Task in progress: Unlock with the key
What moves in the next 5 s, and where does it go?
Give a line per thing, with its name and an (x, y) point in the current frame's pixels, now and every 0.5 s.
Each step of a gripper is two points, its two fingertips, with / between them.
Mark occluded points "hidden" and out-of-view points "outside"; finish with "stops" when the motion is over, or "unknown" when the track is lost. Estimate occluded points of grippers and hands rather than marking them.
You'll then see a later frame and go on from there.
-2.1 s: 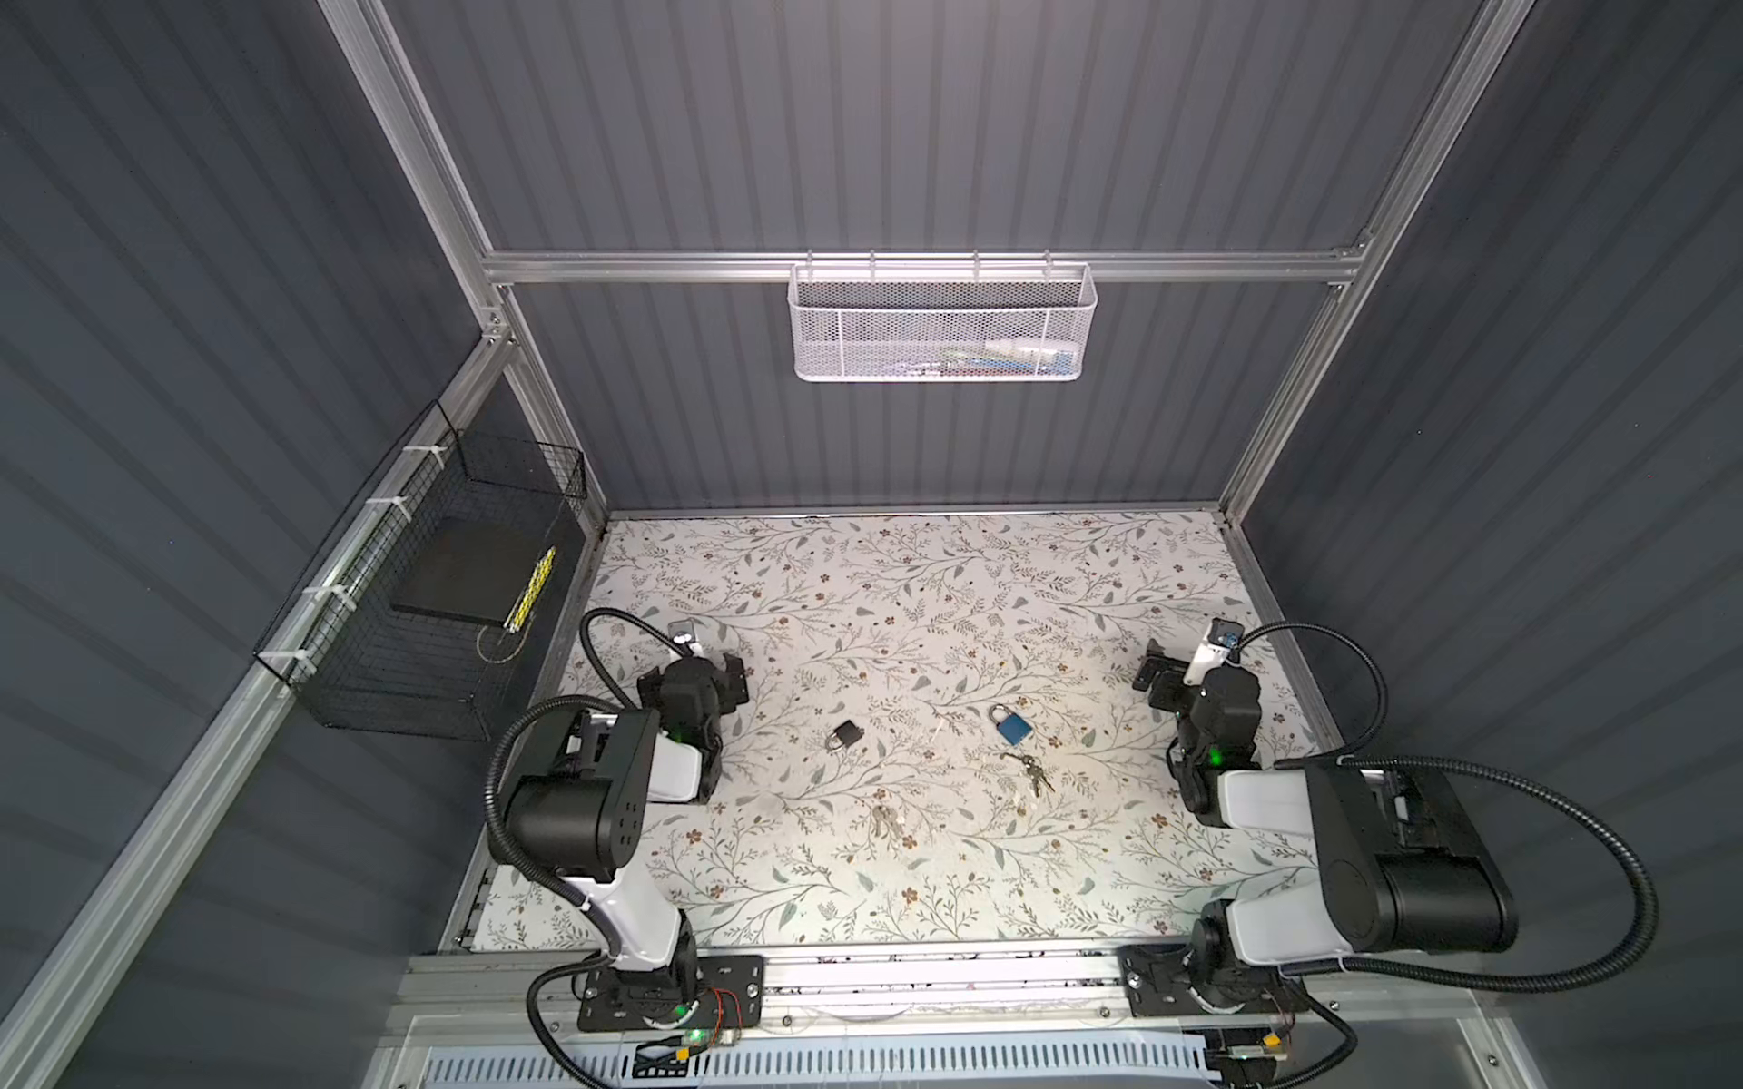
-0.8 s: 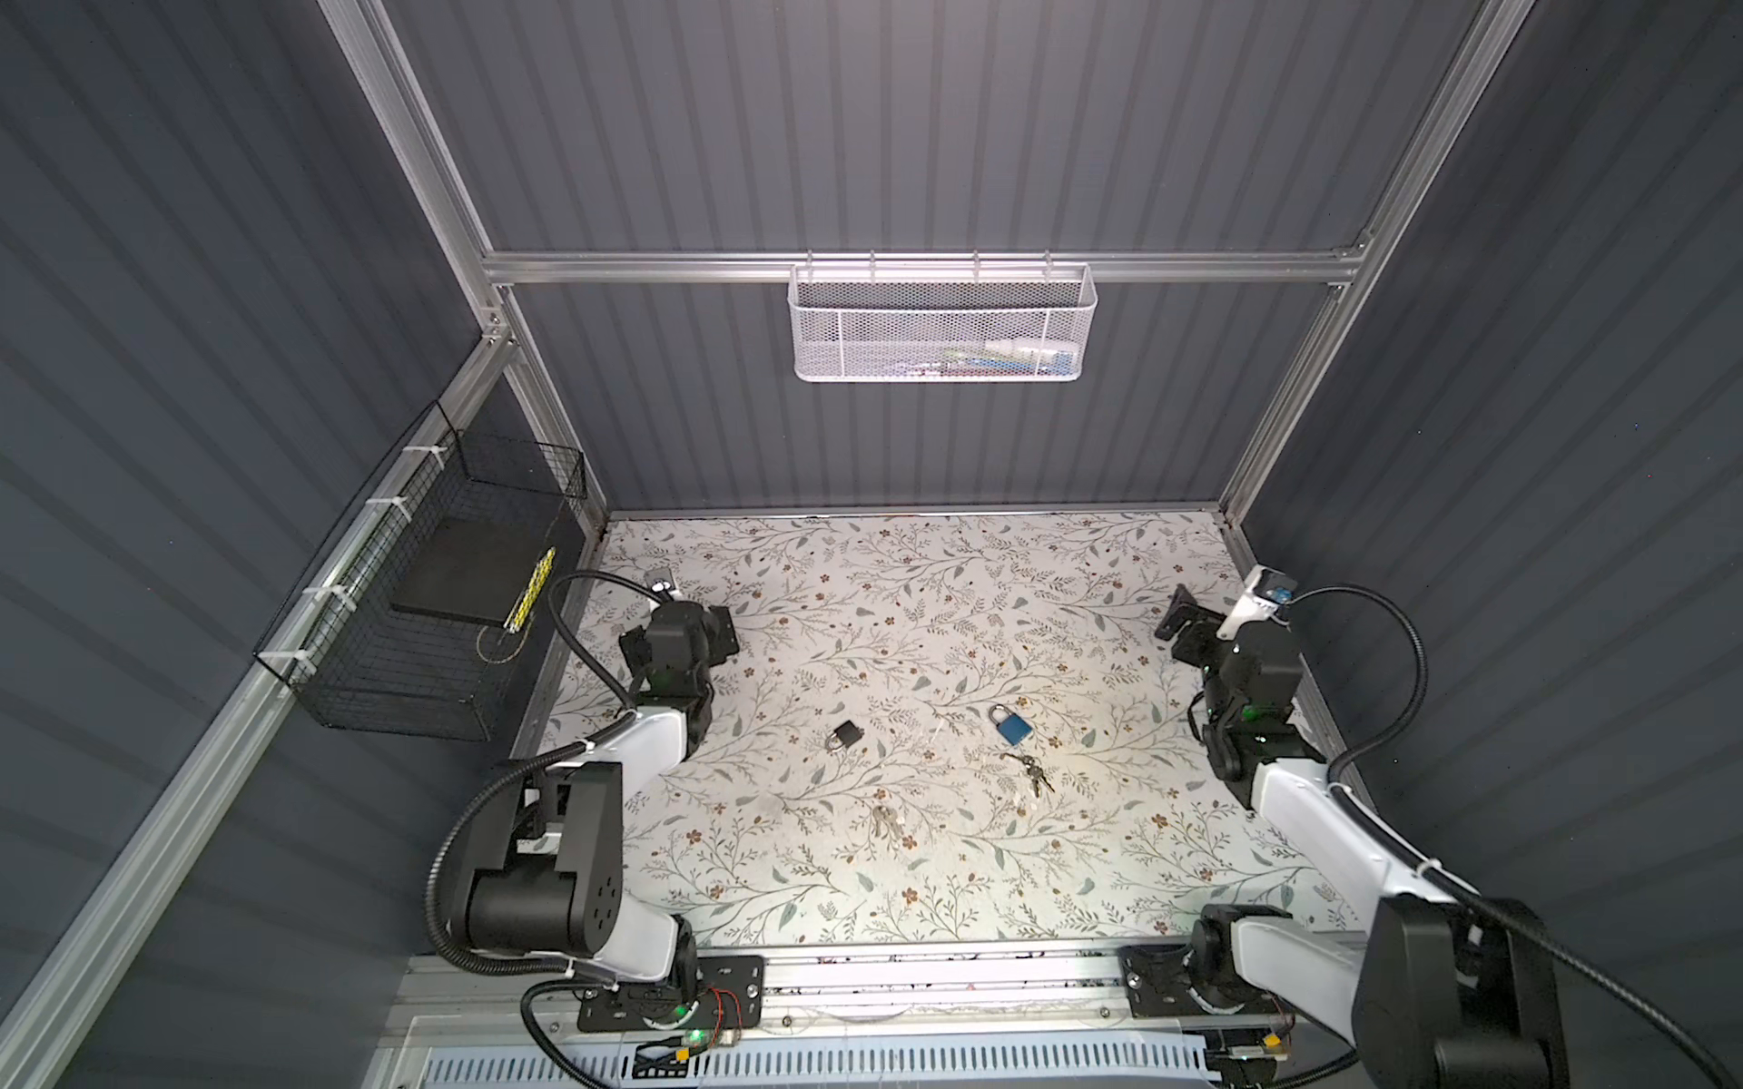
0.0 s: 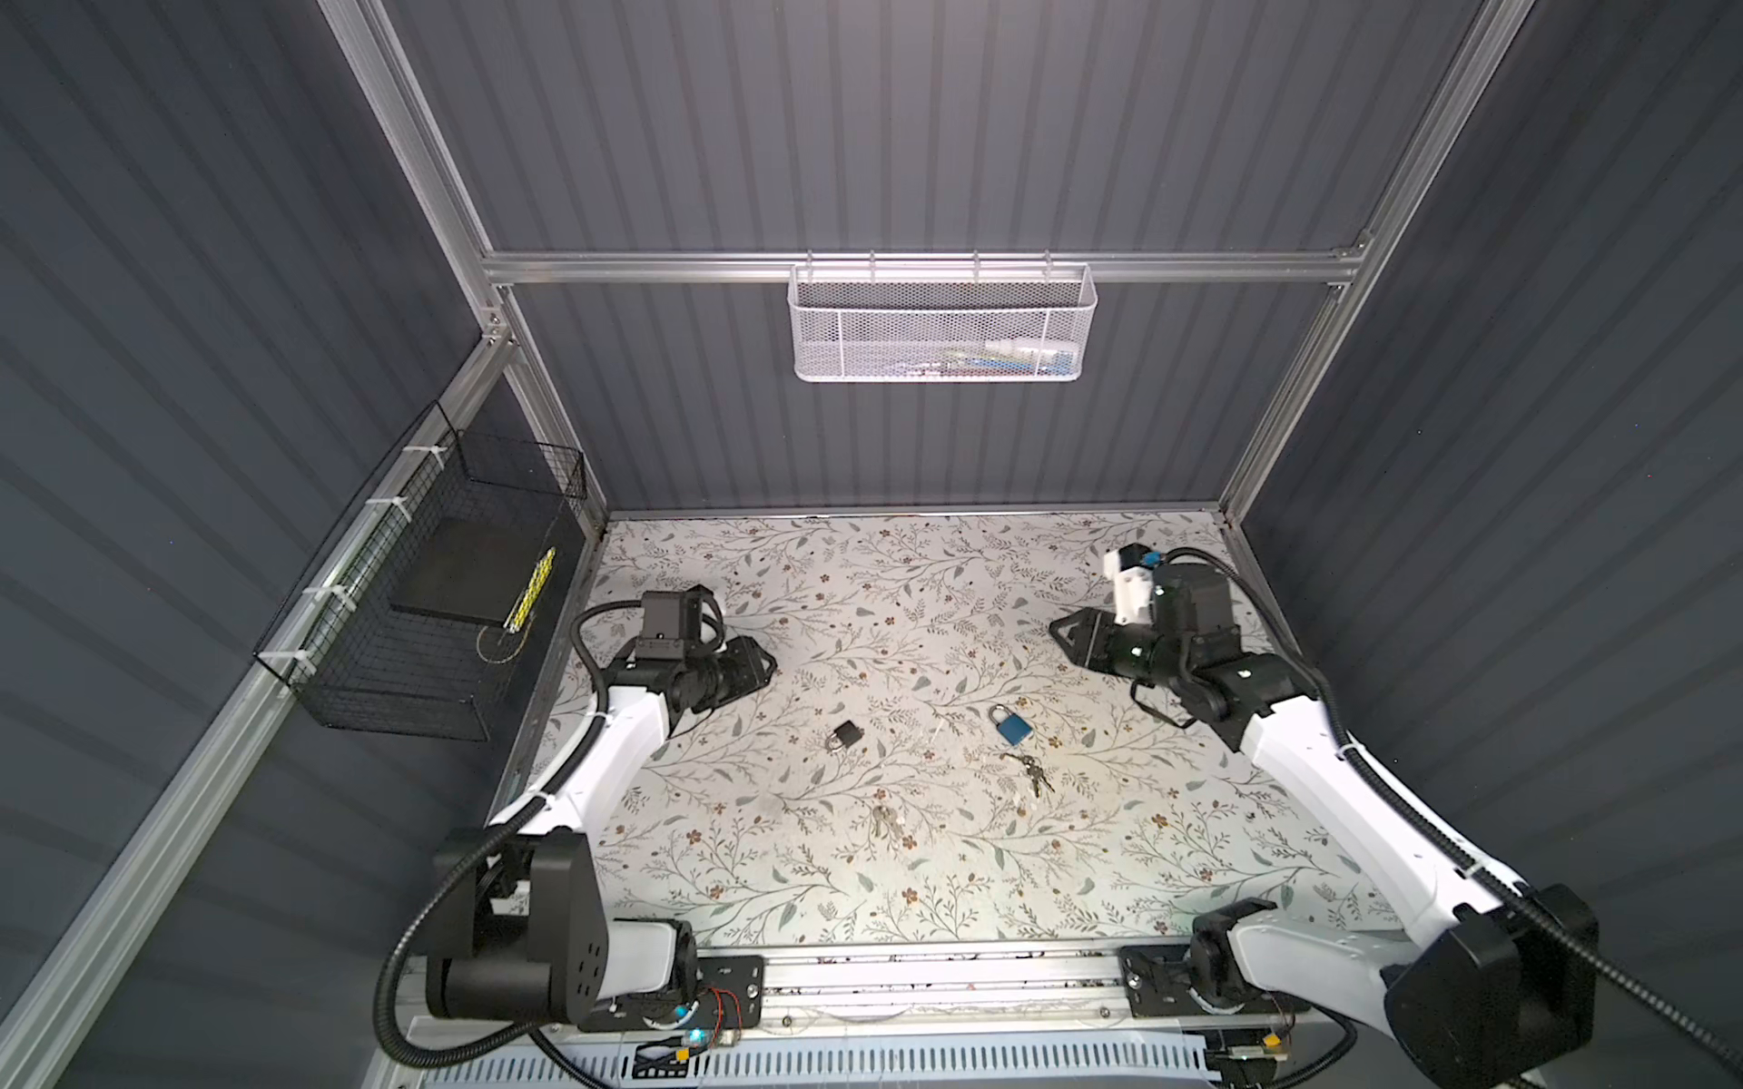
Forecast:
silver keys on a ring: (880, 814) (880, 814) (880, 814) (890, 797) (904, 770) (940, 702) (953, 711) (960, 712) (961, 713) (959, 713) (968, 684)
robot's left gripper: (752, 675)/(776, 664) (838, 762)/(858, 757) (873, 811)/(902, 806) (885, 809)/(891, 808) (910, 762)/(910, 762) (945, 687)/(945, 687) (959, 699)/(959, 699) (964, 701)/(965, 702) (963, 704)/(964, 704) (958, 683)/(979, 693) (872, 640)/(899, 641)
robot's right gripper: (1050, 628)/(1069, 633) (979, 708)/(1000, 707) (991, 721)/(1016, 721) (995, 723)/(1021, 722) (998, 718)/(1023, 717) (978, 733)/(995, 716) (961, 729)/(973, 700) (953, 734)/(962, 707) (950, 723)/(953, 715) (952, 726)/(953, 721) (977, 671)/(980, 668)

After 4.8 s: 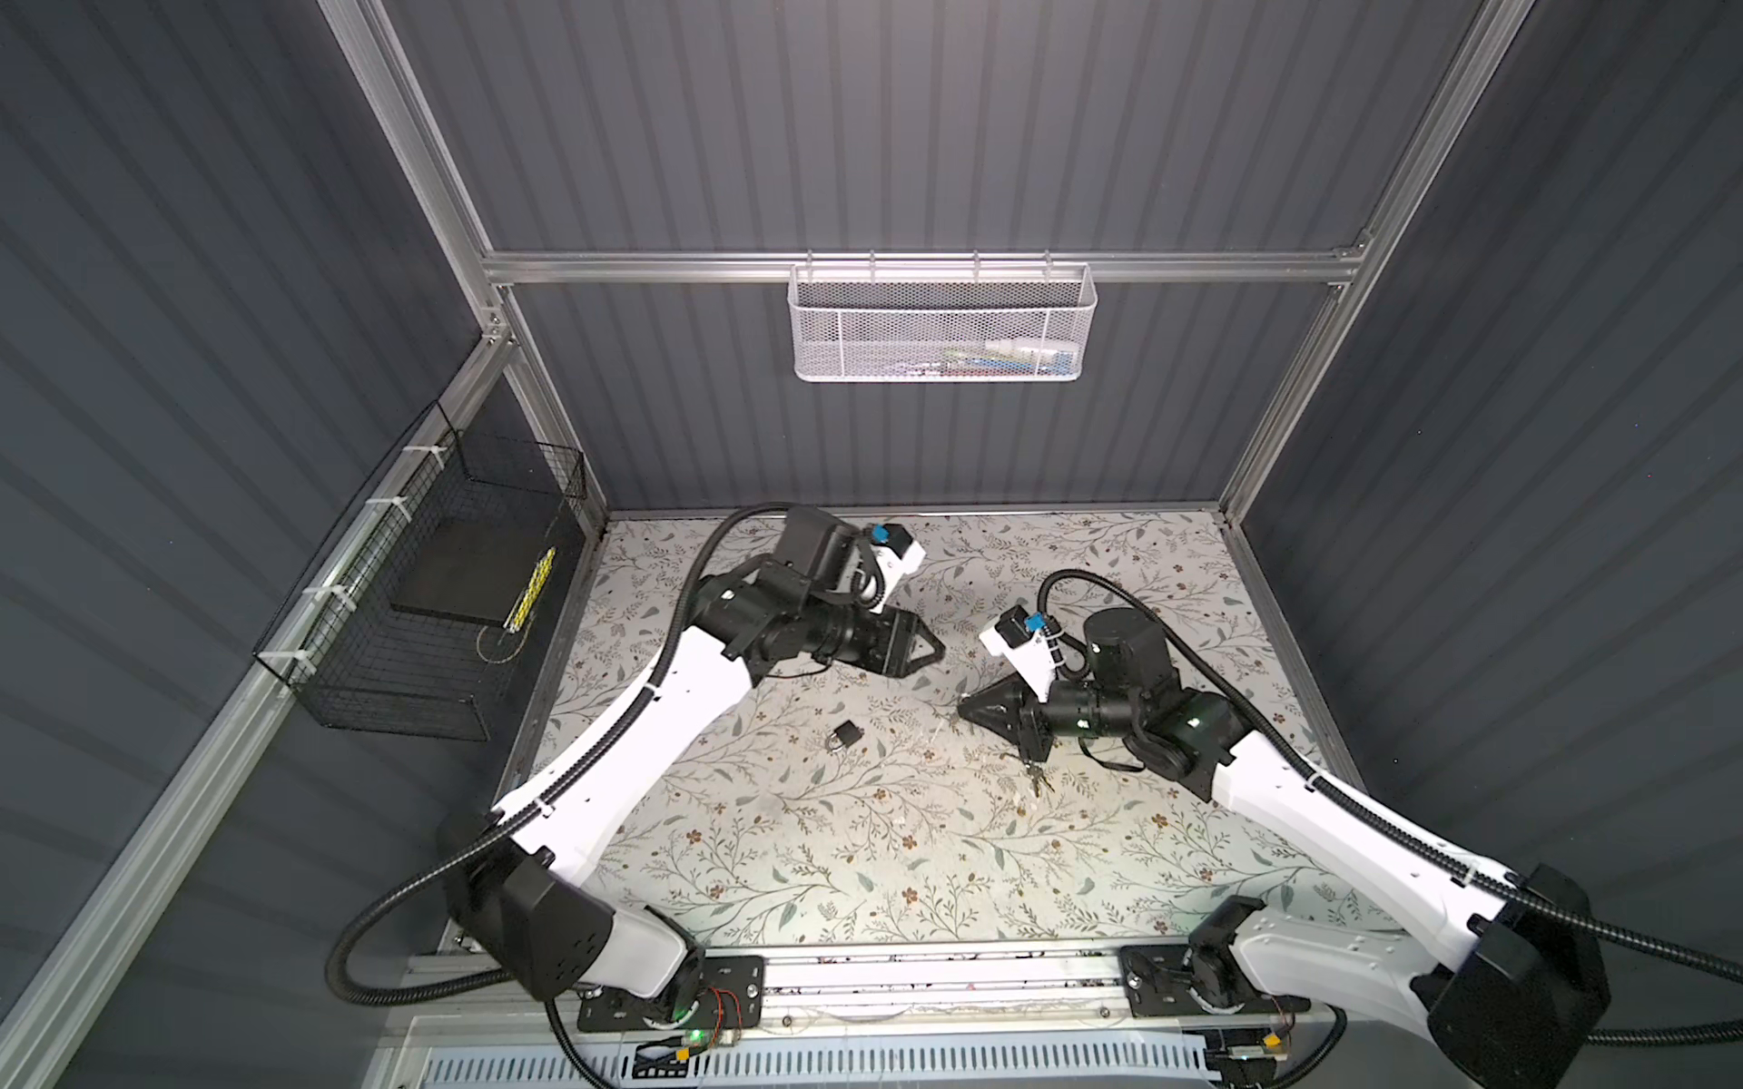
silver keys on a ring: (959, 713) (983, 640) (996, 591) (991, 581) (983, 578) (976, 578) (968, 583) (962, 618) (945, 673) (957, 677) (964, 676)
robot's left gripper: (914, 645)/(940, 651) (878, 640)/(894, 638) (914, 607)/(926, 605) (942, 619)/(951, 619) (954, 606)/(962, 607) (961, 599)/(965, 599) (967, 599)/(967, 599) (960, 599)/(961, 599) (929, 664)/(930, 664) (948, 664)/(948, 665) (955, 664)/(956, 664)
robot's right gripper: (961, 710)/(963, 706) (992, 619)/(995, 618) (1000, 583)/(1002, 582) (986, 584)/(987, 583) (973, 585)/(973, 583) (974, 582)/(974, 581) (977, 582)/(977, 581) (1012, 611)/(1021, 609) (987, 641)/(1004, 636) (982, 657)/(985, 654) (976, 665)/(974, 661)

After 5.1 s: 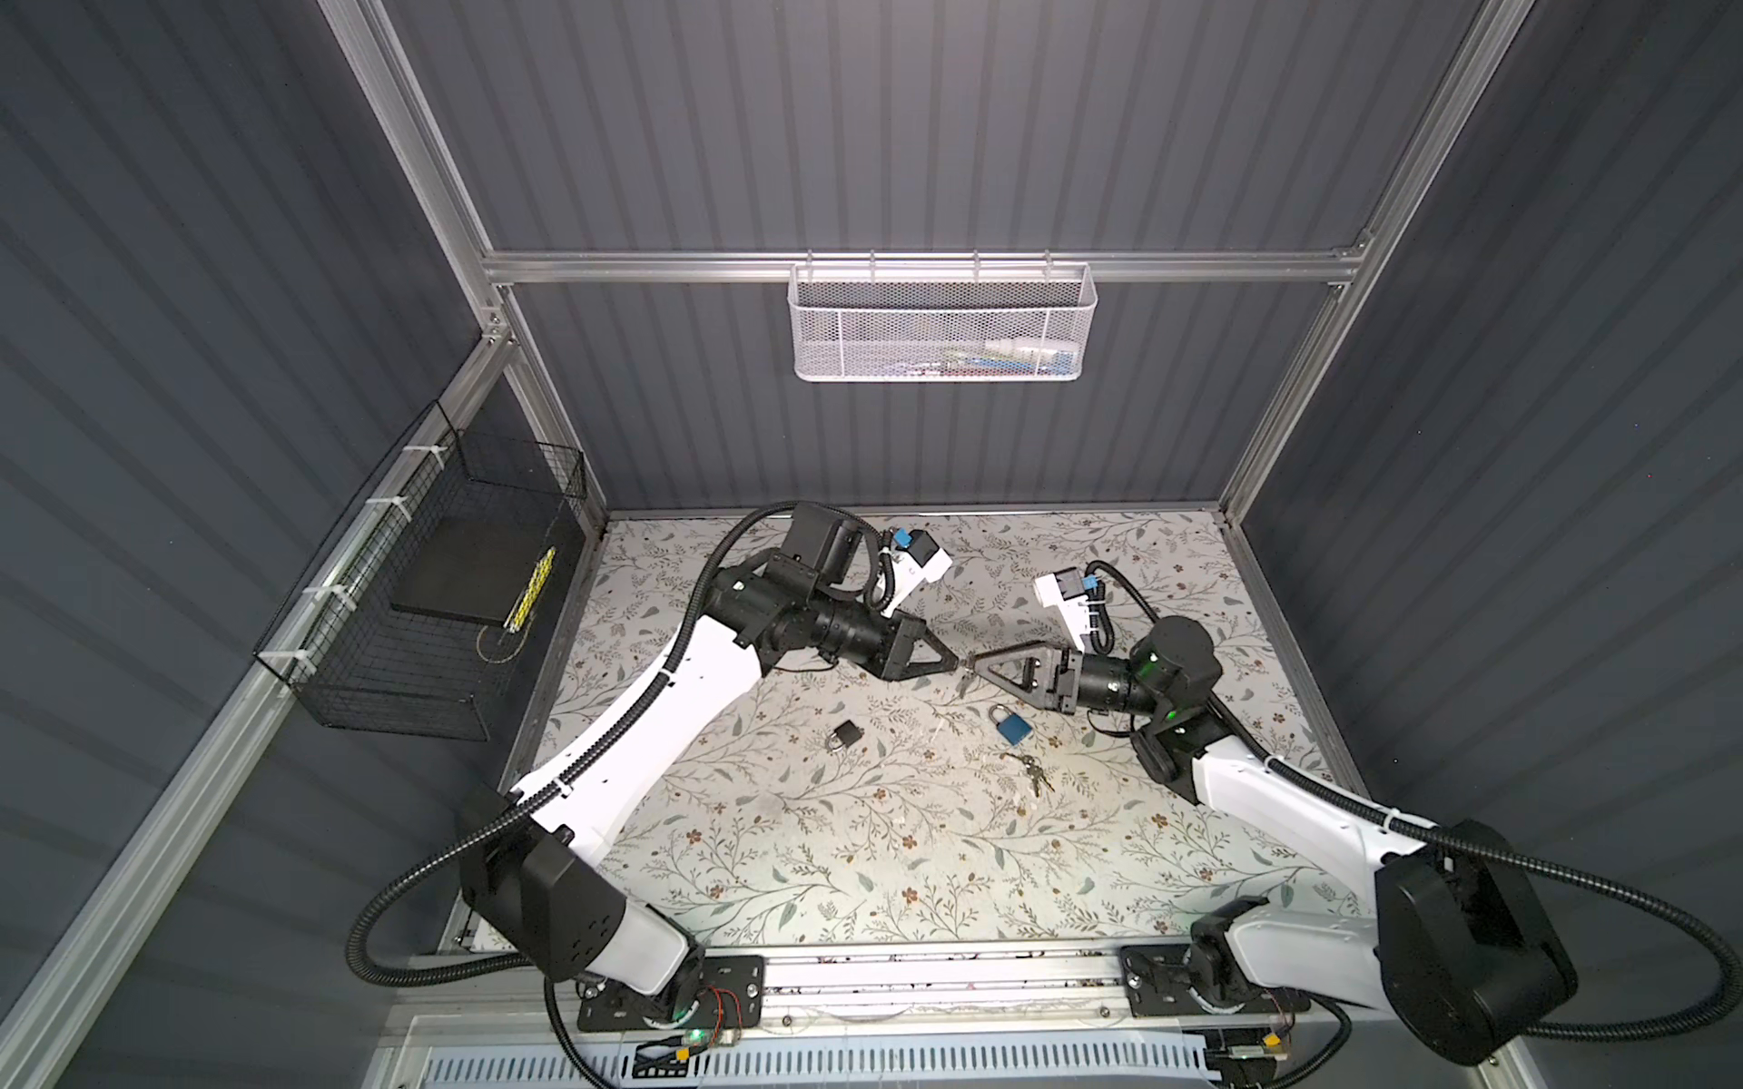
silver keys on a ring: (964, 675) (967, 672) (967, 675) (966, 637) (963, 620) (953, 614) (948, 610) (950, 605) (950, 602) (956, 607) (956, 616)
robot's left gripper: (955, 665)/(956, 665) (957, 667)/(958, 667) (947, 659)/(957, 664) (892, 619)/(924, 620) (898, 596)/(926, 591) (920, 589)/(938, 584) (936, 583)/(945, 580) (937, 588)/(944, 584) (946, 587)/(946, 587) (950, 595)/(950, 595) (951, 610)/(952, 610)
robot's right gripper: (975, 667)/(973, 663) (971, 668)/(969, 665) (969, 672)/(968, 671) (977, 637)/(977, 637) (975, 619)/(976, 619) (960, 614)/(960, 615) (950, 612)/(950, 612) (954, 603)/(954, 603) (950, 601)/(950, 601) (974, 607)/(978, 607) (959, 620)/(961, 620)

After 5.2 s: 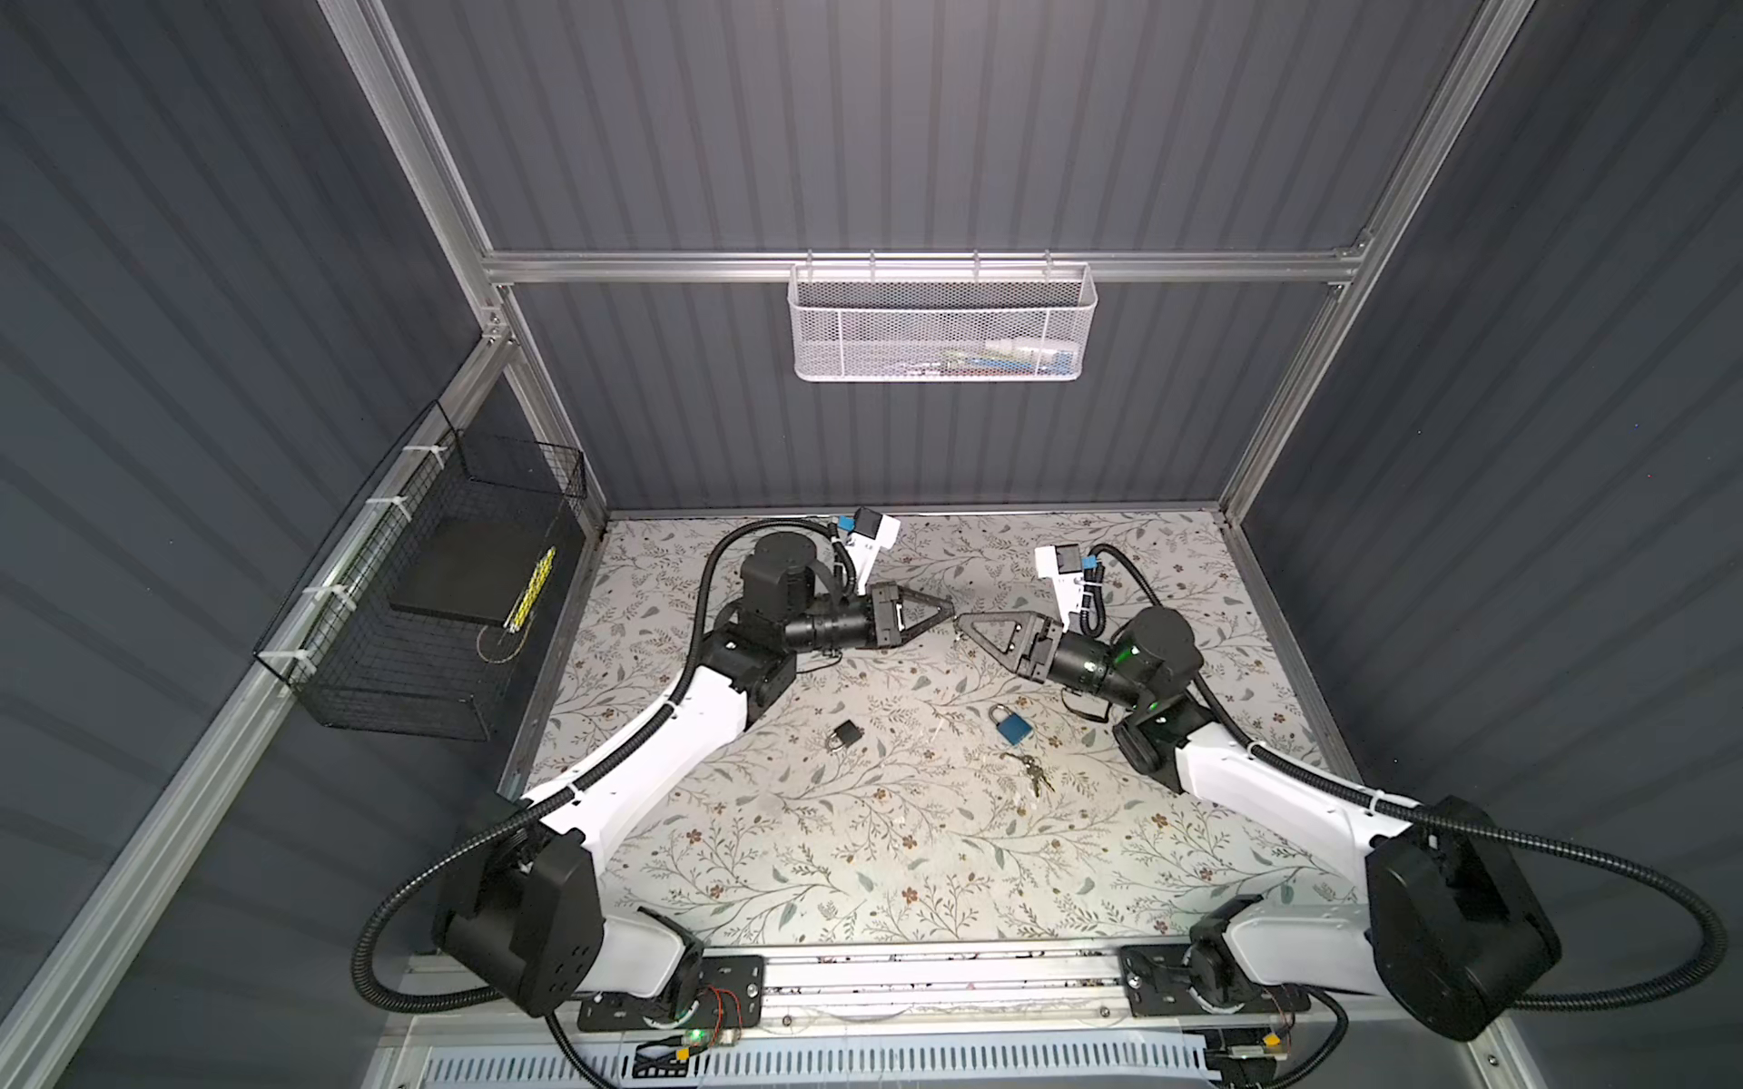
silver keys on a ring: (956, 621) (957, 622) (961, 626) (978, 639) (989, 653) (988, 653) (986, 653) (983, 653) (983, 658) (983, 664) (980, 678)
robot's left gripper: (953, 610)/(953, 610) (953, 608)/(953, 608) (935, 605)/(955, 601) (866, 661)/(902, 648) (857, 755)/(895, 735) (842, 757)/(882, 738) (837, 729)/(877, 713) (839, 717)/(871, 707) stops
robot's right gripper: (958, 622)/(959, 622) (954, 624)/(954, 624) (963, 625)/(964, 625) (998, 645)/(999, 645) (998, 657)/(998, 657) (997, 657)/(998, 657) (996, 657)/(997, 657) (994, 659)/(995, 659) (992, 665)/(993, 665) (993, 669)/(994, 669) (989, 682)/(990, 682)

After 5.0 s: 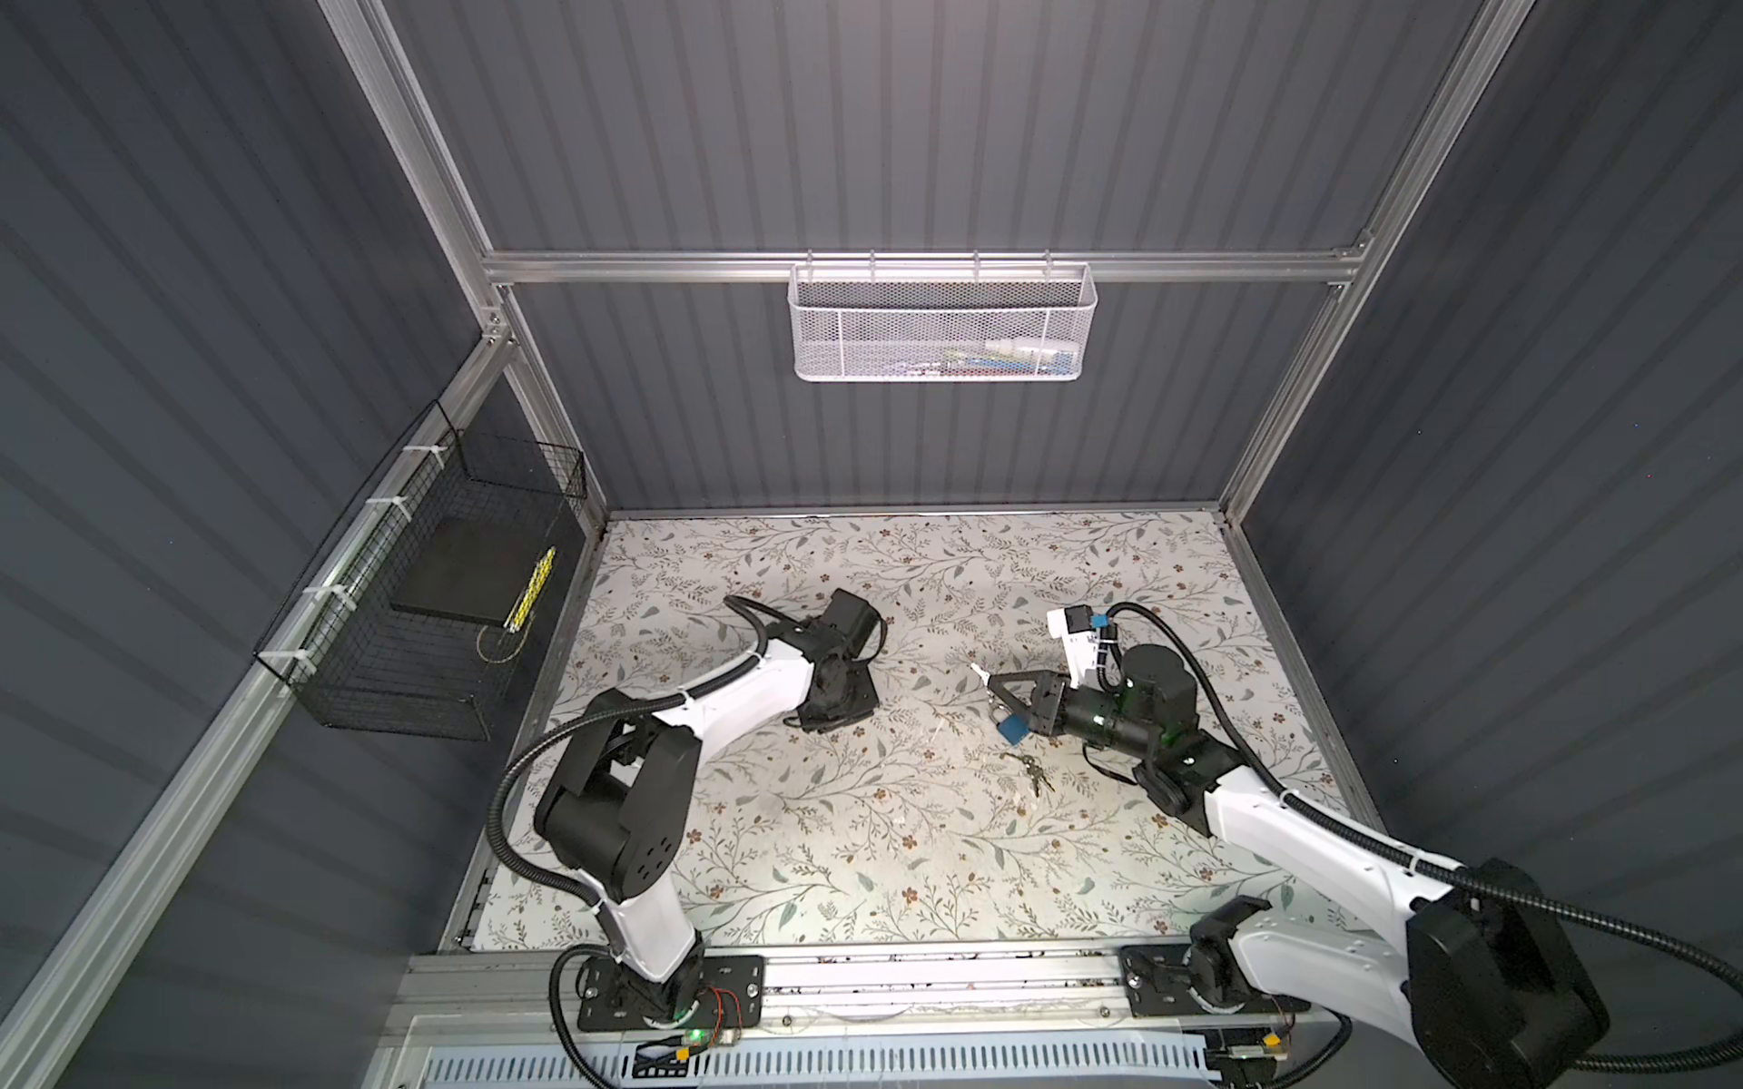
silver keys on a ring: (980, 678) (971, 681) (963, 683) (942, 686) (918, 689) (901, 678) (893, 676) (885, 674) stops
robot's left gripper: (840, 717)/(860, 710) (848, 697)/(867, 688) (860, 680)/(878, 669) (871, 661)/(888, 647) stops
robot's right gripper: (989, 682)/(990, 682) (982, 688)/(983, 688) (973, 687)/(974, 687) (950, 688)/(952, 687) (922, 694)/(923, 693) (905, 680)/(907, 681) (895, 674)/(896, 674) (887, 677)/(889, 677) stops

